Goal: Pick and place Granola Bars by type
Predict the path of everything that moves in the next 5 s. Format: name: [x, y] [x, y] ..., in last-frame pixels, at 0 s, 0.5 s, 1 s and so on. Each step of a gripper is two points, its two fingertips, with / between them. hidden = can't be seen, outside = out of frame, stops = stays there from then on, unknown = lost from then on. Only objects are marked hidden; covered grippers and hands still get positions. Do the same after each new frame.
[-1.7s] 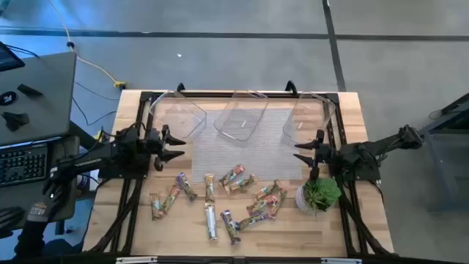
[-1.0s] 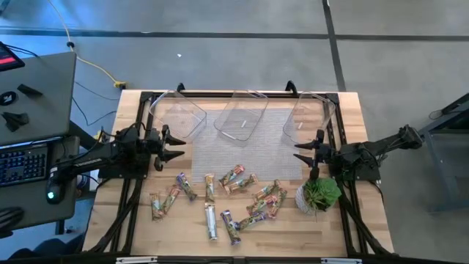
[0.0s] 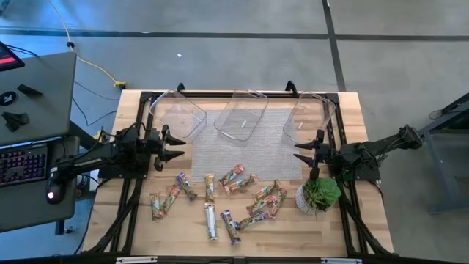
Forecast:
robot's left gripper: [186, 144]/[185, 153] [186, 144]/[185, 153] [186, 144]/[185, 153] [186, 144]/[185, 153] [186, 144]/[185, 153] [186, 144]/[185, 153] [186, 144]/[185, 153] [185, 137]/[186, 145] [177, 123]/[179, 132] [192, 126]/[193, 136] [187, 151]/[185, 159]
robot's right gripper: [293, 154]/[294, 147] [293, 154]/[294, 147] [293, 154]/[294, 147] [293, 154]/[294, 147] [294, 149]/[296, 142] [294, 148]/[296, 141] [296, 144]/[299, 136] [302, 140]/[305, 132] [304, 143]/[306, 135] [301, 147]/[303, 138] [296, 148]/[299, 140]

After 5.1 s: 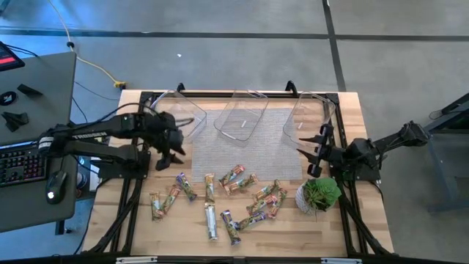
red granola bar: [170, 199] [170, 199] [170, 199] [170, 199] [170, 199] [169, 199] [168, 198] [173, 167] [178, 130] [180, 114] [181, 117]
robot's left gripper: [184, 157]/[182, 165] [173, 171]/[176, 179] [170, 185]/[175, 191] [172, 184]/[177, 189] [170, 189]/[175, 195] [171, 190]/[176, 196] [174, 193]/[174, 194] [179, 176]/[180, 177] [186, 109]/[188, 111] [184, 109]/[186, 110] [183, 108]/[185, 110]

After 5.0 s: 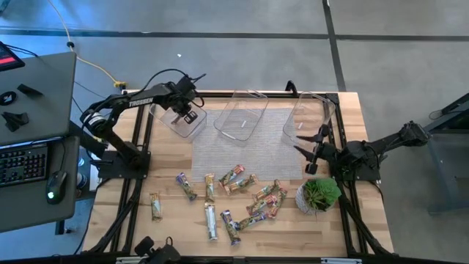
red granola bar: [232, 175] [232, 175] [232, 175] [232, 175] [232, 175] [232, 175] [232, 175] [232, 175] [234, 173] [218, 145] [203, 135]
robot's left gripper: [183, 108]/[185, 110] [185, 111]/[187, 113] [184, 111]/[186, 113] [181, 108]/[186, 113] [179, 69]/[185, 75] [180, 66]/[186, 73] [183, 67]/[189, 74] [183, 68]/[189, 75] [183, 68]/[189, 74] [184, 64]/[190, 71] [184, 58]/[190, 65]
robot's right gripper: [293, 145]/[296, 137] [293, 148]/[295, 140] [292, 149]/[294, 141] [292, 149]/[294, 141] [275, 146]/[276, 137] [240, 170]/[237, 163] [236, 174]/[232, 168] [238, 175]/[235, 169] [237, 173]/[235, 171] [204, 142]/[203, 139] [193, 112]/[193, 112]

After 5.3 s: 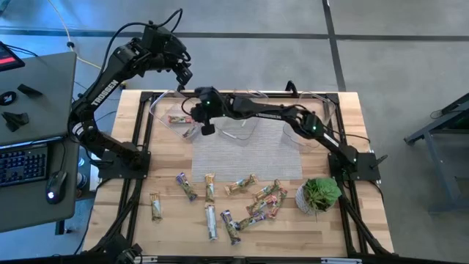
robot's left gripper: [183, 57]/[189, 64] [183, 58]/[189, 65] [183, 62]/[190, 69] [182, 67]/[188, 74] [183, 69]/[189, 76] [184, 71]/[190, 78] [177, 103]/[180, 110] [153, 150]/[159, 154] [159, 169]/[166, 173] [151, 195]/[159, 197] [150, 201]/[158, 202]
robot's right gripper: [191, 113]/[191, 113] [199, 120]/[197, 114] [215, 159]/[212, 153] [208, 181]/[203, 177] [214, 195]/[209, 191] [211, 193]/[206, 187] [209, 190]/[204, 182] [209, 183]/[204, 175] [208, 174]/[204, 166] stops

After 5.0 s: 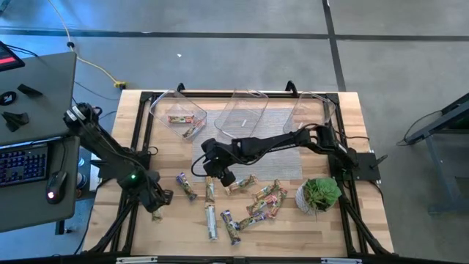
yellow granola bar: [155, 207] [155, 207] [155, 207] [155, 206] [157, 204] [169, 188] [186, 149] [217, 118] [230, 112] [232, 115] [233, 117]
robot's left gripper: [150, 201]/[158, 202] [151, 199]/[159, 201] [151, 199]/[159, 202] [154, 197]/[161, 200] [155, 196]/[160, 198] [171, 180]/[176, 182] [193, 135]/[196, 139] [222, 106]/[225, 110] [237, 105]/[240, 109] [236, 109]/[239, 113] [235, 113]/[237, 117]
robot's right gripper: [208, 172]/[204, 163] [208, 173]/[204, 165] [208, 173]/[203, 165] [208, 174]/[203, 166] [209, 176]/[205, 167] [222, 180]/[218, 172] [232, 185]/[228, 177] [233, 188]/[230, 179] [234, 189]/[232, 180] [243, 189]/[243, 180] [246, 192]/[245, 182]

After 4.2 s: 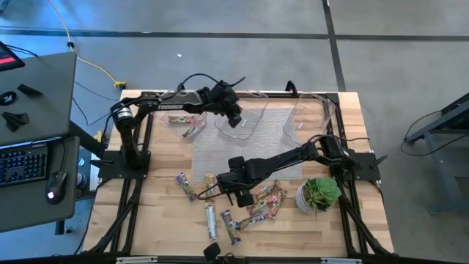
robot's left gripper: [237, 108]/[239, 112] [235, 111]/[238, 115] [235, 113]/[237, 118] [231, 112]/[234, 115] [236, 110]/[239, 114] [236, 110]/[239, 116] [238, 92]/[242, 100] [225, 75]/[229, 84] [217, 79]/[221, 88] [213, 74]/[218, 83] [192, 55]/[199, 64]
robot's right gripper: [237, 189]/[235, 179] [244, 190]/[244, 180] [246, 193]/[245, 183] [246, 194]/[245, 185] [245, 194]/[244, 185] [244, 194]/[243, 185] [244, 192]/[243, 183] [237, 190]/[235, 181] [235, 192]/[233, 183] [235, 189]/[234, 185] [236, 151]/[235, 147]

